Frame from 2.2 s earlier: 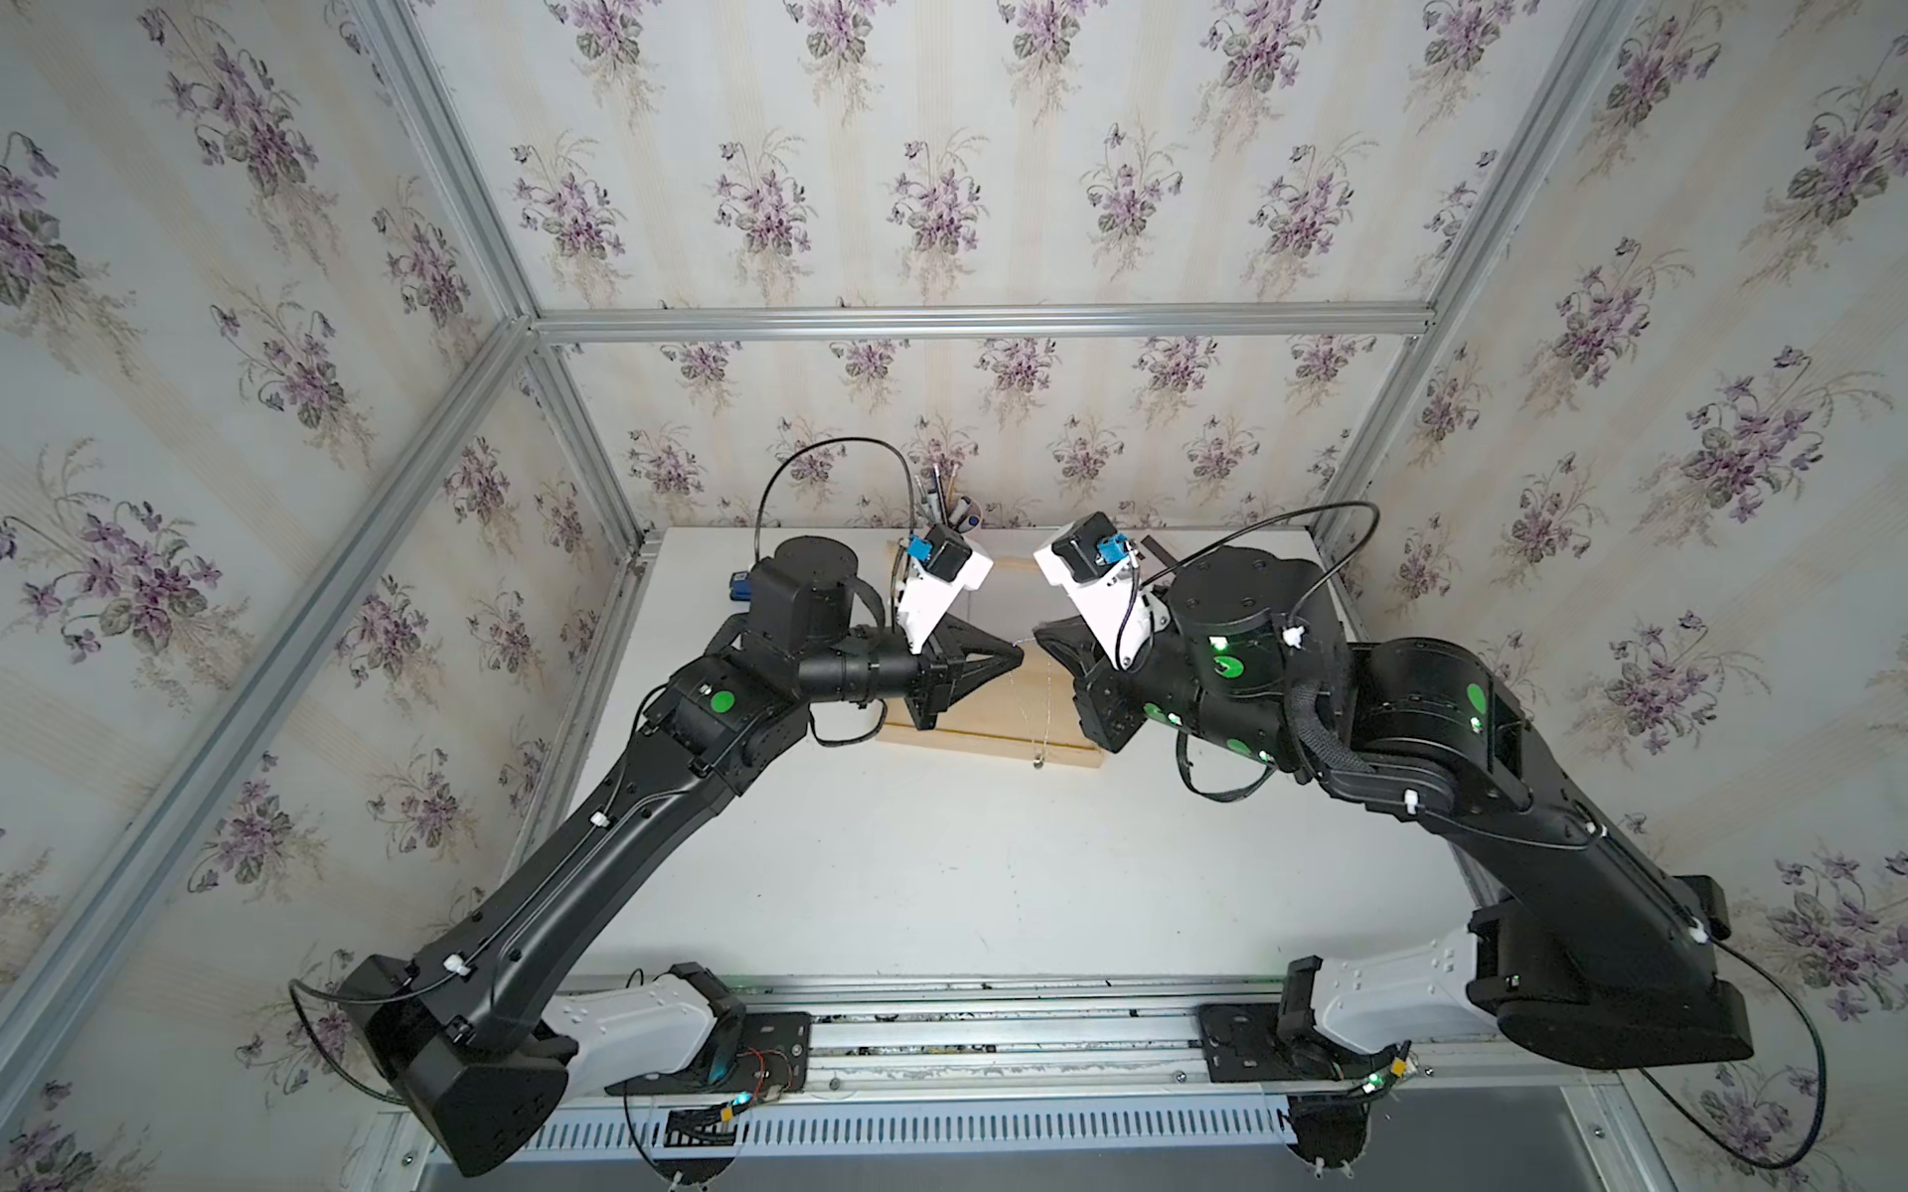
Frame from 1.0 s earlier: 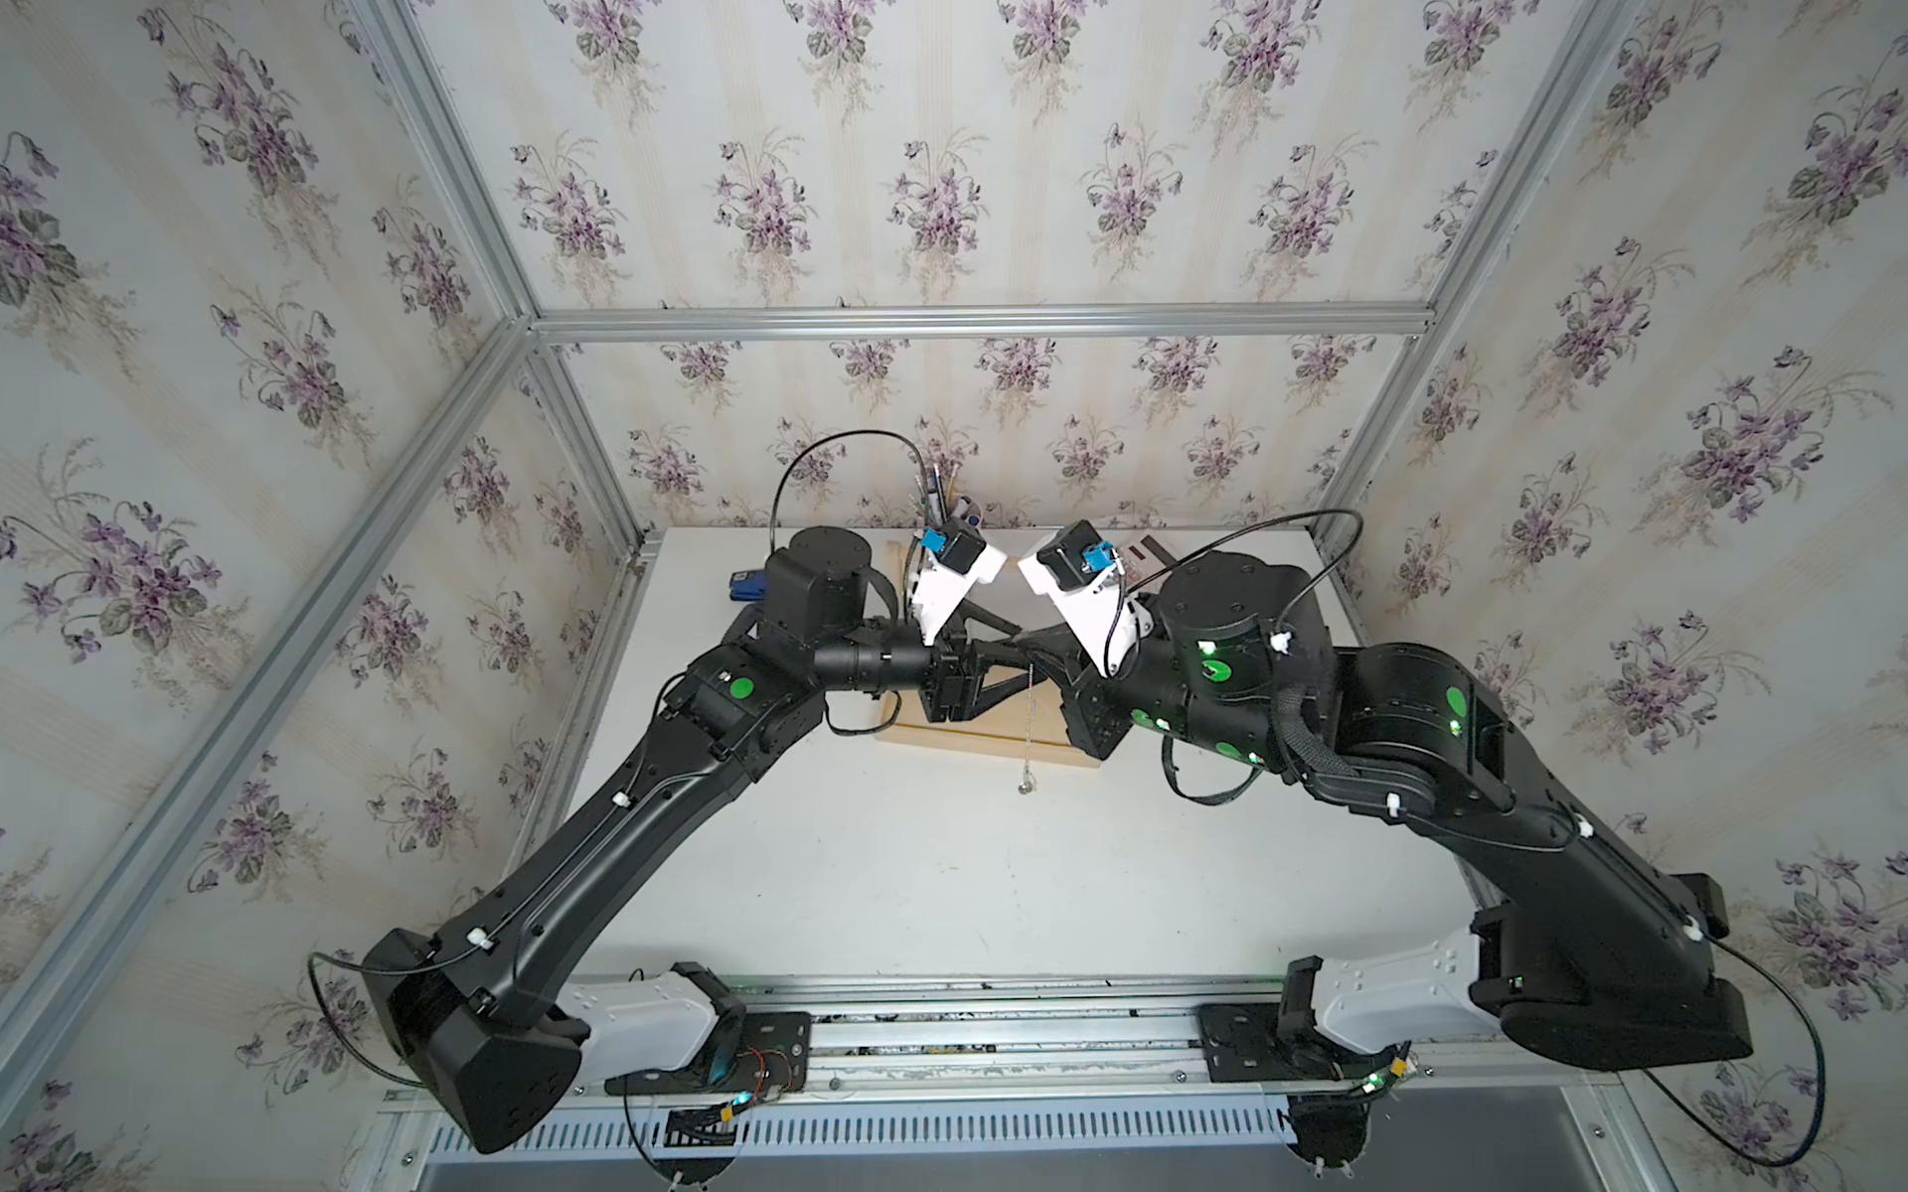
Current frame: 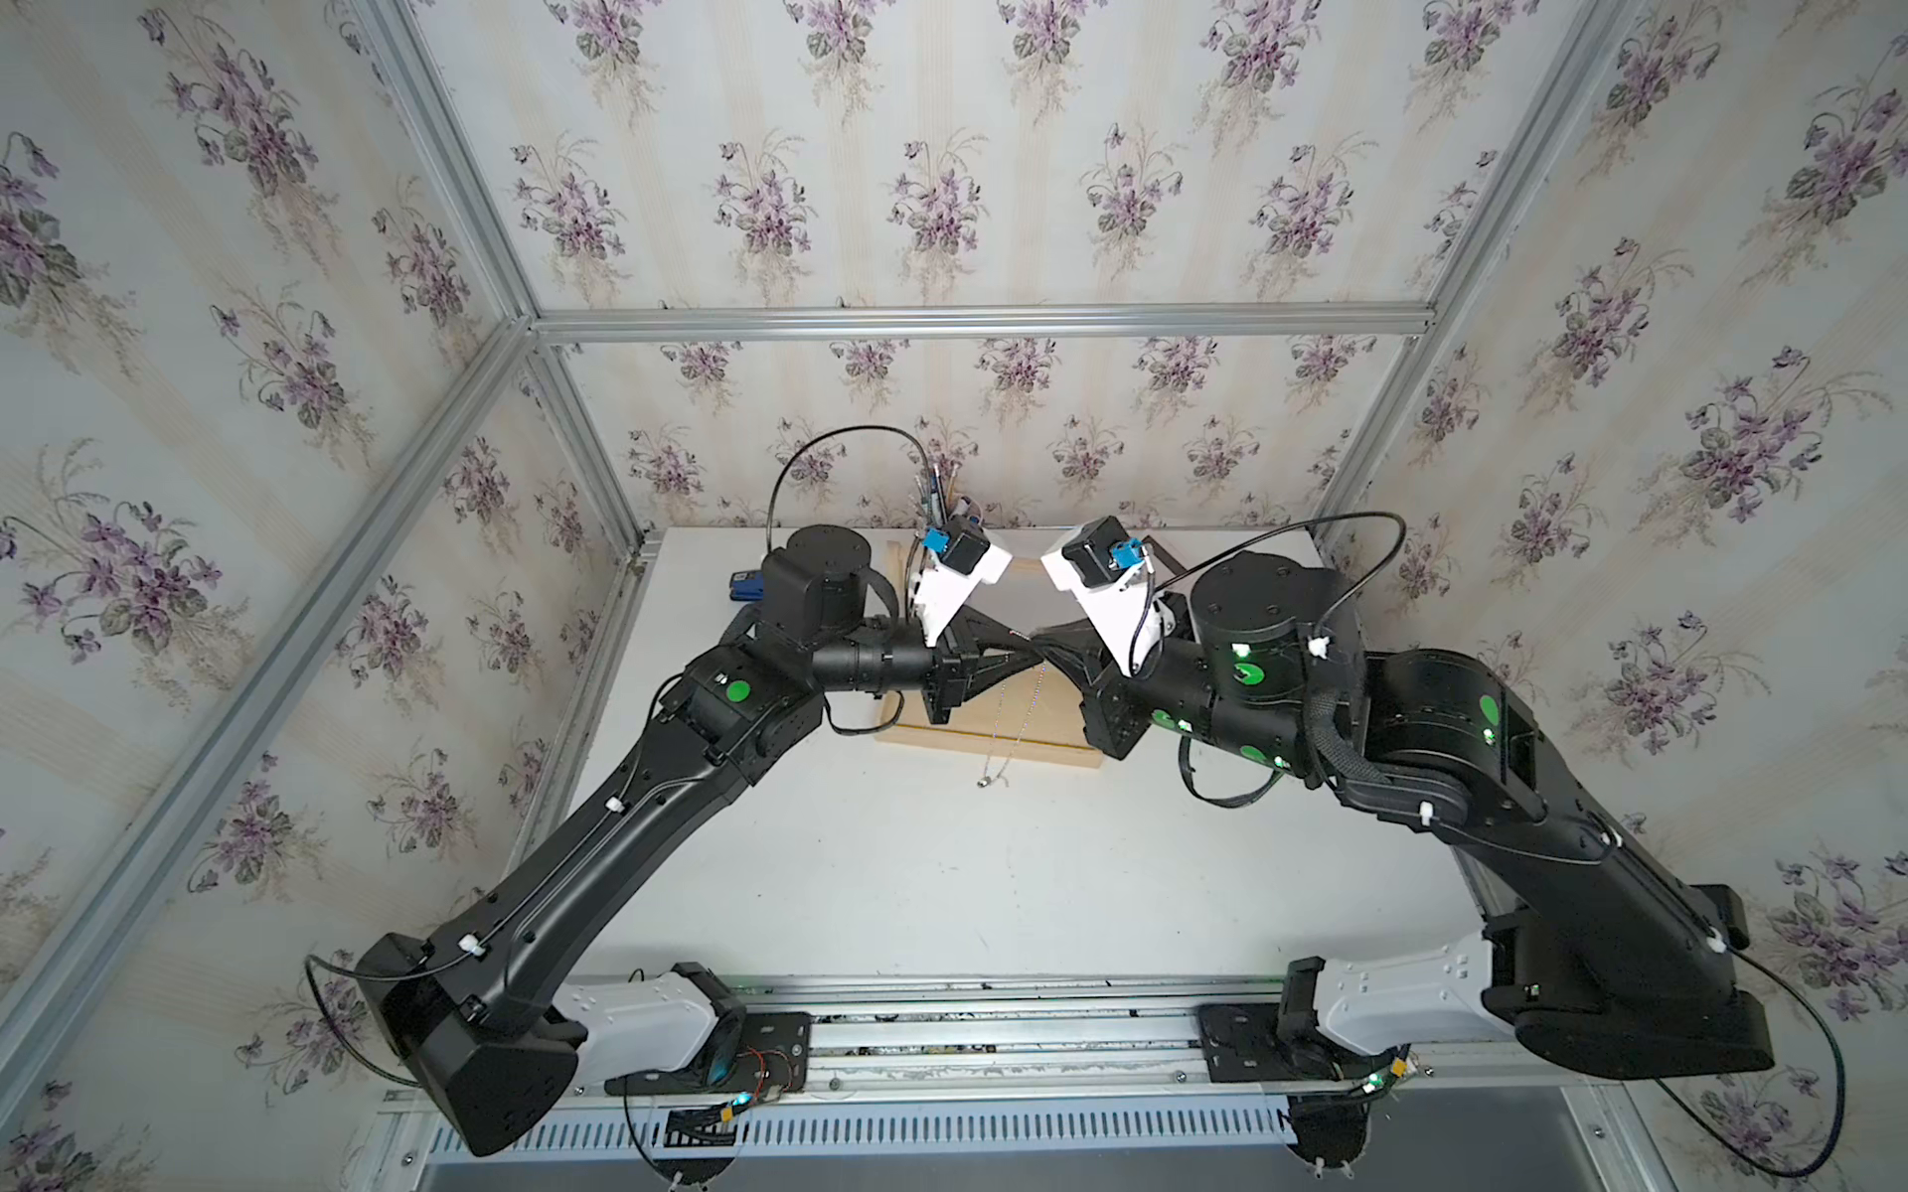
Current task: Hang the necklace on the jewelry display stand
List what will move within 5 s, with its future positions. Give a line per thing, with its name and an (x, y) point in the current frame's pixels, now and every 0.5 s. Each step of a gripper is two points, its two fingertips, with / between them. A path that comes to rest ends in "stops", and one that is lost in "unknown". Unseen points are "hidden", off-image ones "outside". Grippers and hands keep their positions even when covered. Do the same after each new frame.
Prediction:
thin chain necklace with pendant: (1005, 718) (1031, 682) (1054, 660) (1069, 625) (1082, 592) (1079, 585) (1039, 587) (1058, 589) (1021, 585) (1036, 597) (1014, 608)
robot's left gripper: (1040, 650)/(1041, 651) (1036, 629)/(1036, 630) (1059, 594)/(1060, 595) (1083, 556)/(1083, 557) (1087, 531)/(1088, 531) (1086, 523)/(1086, 524) (1080, 536)/(1080, 536) (1065, 530)/(1066, 530) (1061, 518)/(1062, 519) (1045, 545)/(1046, 545) (1029, 547)/(1046, 552)
robot's right gripper: (1035, 643)/(1036, 641) (1045, 636)/(1046, 635) (1078, 573)/(1080, 571) (1099, 527)/(1100, 526) (1101, 500)/(1103, 499) (1099, 491)/(1101, 490) (1116, 476)/(1118, 476) (1117, 503)/(1119, 502) (1134, 559)/(1170, 551) (1121, 584)/(1157, 577) (1116, 595)/(1151, 588)

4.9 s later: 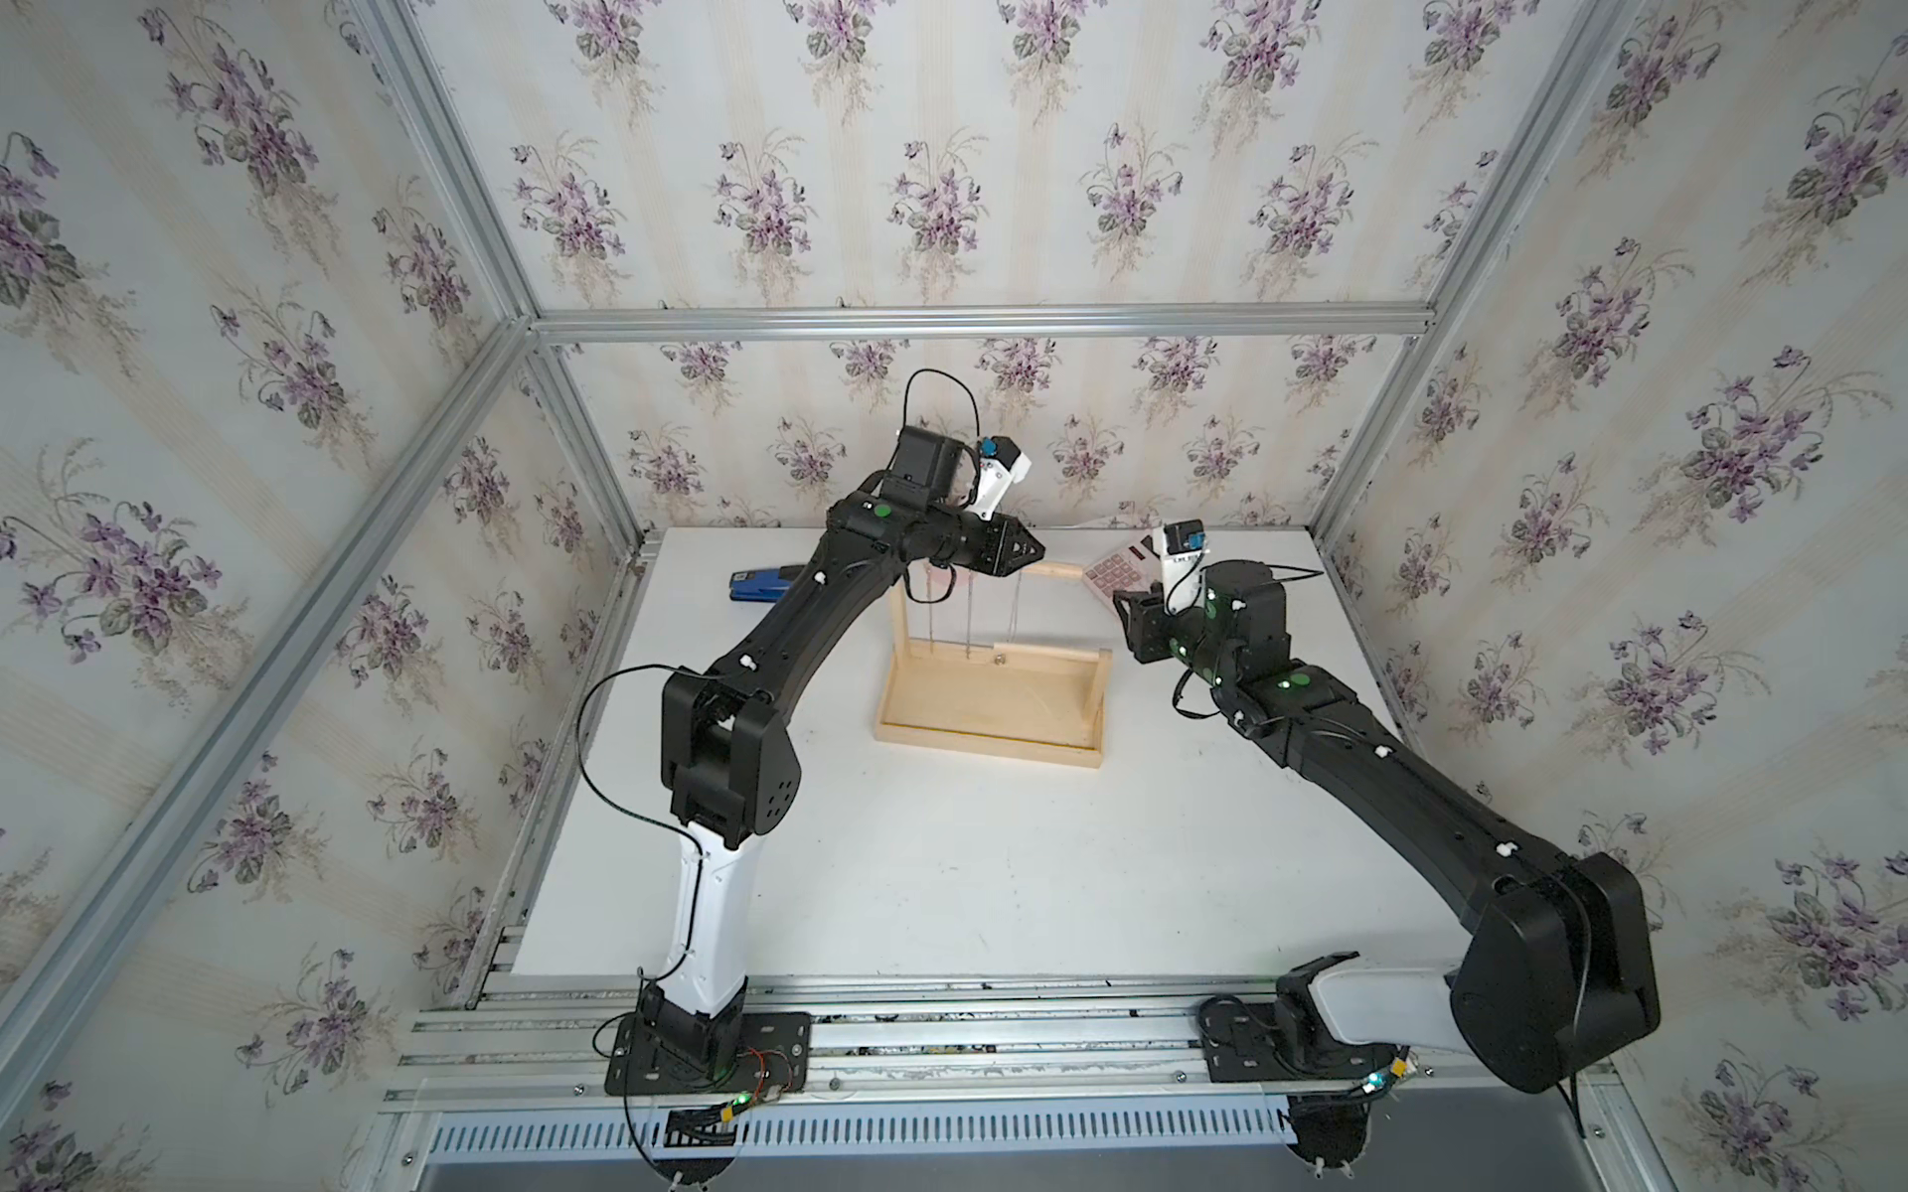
robot's left gripper: (1032, 549)/(1045, 552) (1013, 545)/(1041, 554) (1006, 548)/(1047, 566) (1017, 547)/(1059, 567) (1022, 556)/(1068, 580) (1031, 573)/(1081, 605) (1016, 573)/(1074, 613) (1012, 576)/(1070, 619) (974, 566)/(1042, 602) (806, 620)/(888, 638) (729, 683)/(805, 685)
robot's right gripper: (1116, 595)/(1151, 588) (1116, 596)/(1150, 589) (1114, 602)/(1147, 595) (1115, 605)/(1147, 598) (1115, 603)/(1148, 597) (1115, 605)/(1145, 599) (1113, 605)/(1143, 598) (1114, 601)/(1145, 594) (1128, 568)/(1175, 563) (1156, 563)/(1232, 566) (1193, 648)/(1269, 653)

